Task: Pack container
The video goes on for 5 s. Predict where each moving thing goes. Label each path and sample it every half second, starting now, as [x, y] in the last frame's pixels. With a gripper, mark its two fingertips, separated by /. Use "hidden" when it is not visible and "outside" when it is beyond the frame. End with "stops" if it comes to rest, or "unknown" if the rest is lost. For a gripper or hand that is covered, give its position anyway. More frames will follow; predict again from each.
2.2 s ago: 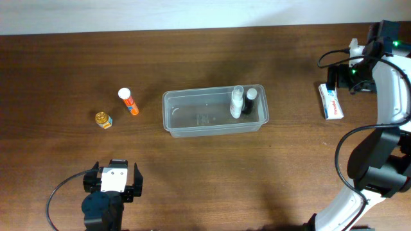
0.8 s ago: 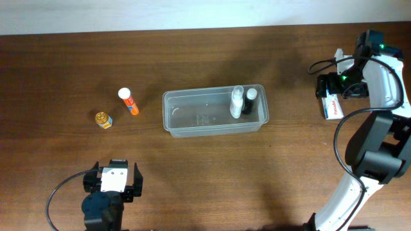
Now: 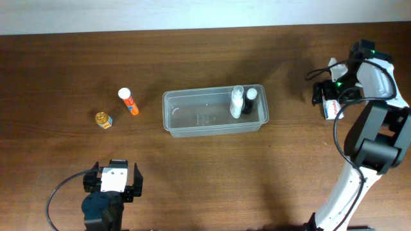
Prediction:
robot's right gripper: [313, 103]/[340, 103] [317, 104]/[343, 105] [315, 105]/[341, 106] [320, 105]/[337, 106] [324, 105]/[332, 106] [322, 88]/[331, 90] [328, 84]/[339, 87] [324, 98]/[336, 101] [321, 99]/[334, 101] [321, 102]/[333, 104] [324, 102]/[330, 103]

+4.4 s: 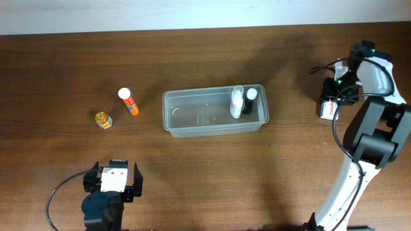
white Panadol box: [331, 101] [329, 96] [326, 90] [309, 65] [256, 62] [217, 88] [205, 100] [203, 101] [207, 103] [210, 104] [213, 106]
robot's right gripper: [320, 101]/[333, 104] [324, 102]/[330, 103] [320, 88]/[328, 91] [300, 64]/[307, 67] [246, 65]/[254, 63] [210, 98]/[217, 91] [203, 108]/[207, 100] [199, 107]/[201, 98] [200, 111]/[201, 103] [207, 113]/[207, 105] [212, 111]/[213, 100]

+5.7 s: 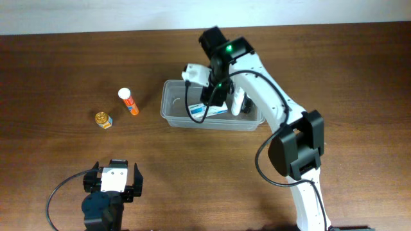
robot's left gripper: [100, 164]/[134, 166] [100, 164]/[134, 166] [100, 164]/[134, 166] [100, 164]/[134, 166] [100, 164]/[134, 166] [101, 163]/[135, 165] [130, 143]/[163, 161] [110, 135]/[147, 146] [83, 133]/[122, 128] [77, 137]/[110, 121] [84, 142]/[112, 124]
robot's right gripper: [206, 105]/[210, 86] [196, 82]/[210, 60] [283, 35]/[314, 46] [318, 53]/[345, 71] stops

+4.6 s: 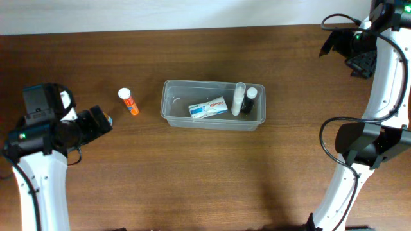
robot's left gripper: [74, 140]/[105, 122] [85, 141]/[112, 123] [73, 133]/[101, 115] [74, 127]/[102, 108] [72, 127]/[99, 106] [73, 133]/[95, 109] [77, 132]/[99, 109] [87, 127]/[108, 107] [92, 126]/[113, 106] [93, 130]/[114, 111] [92, 133]/[114, 114]

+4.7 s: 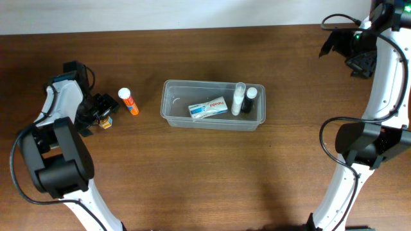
small jar with gold lid: [103, 120] [103, 121] [102, 121] [101, 123] [100, 124] [82, 98] [93, 69] [188, 76] [216, 90] [222, 98] [219, 103]
robot's left gripper: [94, 133]/[115, 114] [94, 131]/[111, 116] [97, 128]/[108, 119] [98, 127]/[107, 120] [98, 129]/[107, 122] [79, 103]/[90, 95] [87, 71]/[99, 63] [179, 73]/[194, 72] [216, 88]/[230, 88] [219, 96]/[232, 96] [219, 103]/[230, 104]

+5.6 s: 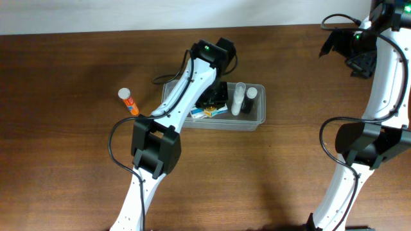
white Panadol box: [208, 108] [208, 106] [207, 105] hidden hidden hidden hidden [204, 104] [202, 102] [200, 100] [198, 98]
small jar with gold lid: [211, 110] [212, 111] [214, 111] [217, 112] [219, 114] [222, 118] [223, 122] [221, 121] [219, 119] [217, 116] [216, 115]
robot's left gripper: [207, 109]/[218, 108] [209, 115]/[220, 114] [211, 114]/[222, 113] [212, 112]/[223, 111] [218, 114]/[229, 113] [217, 114]/[232, 113] [218, 113]/[233, 110] [209, 108]/[224, 104] [208, 106]/[222, 101] [204, 96]/[220, 90] [203, 90]/[220, 82]

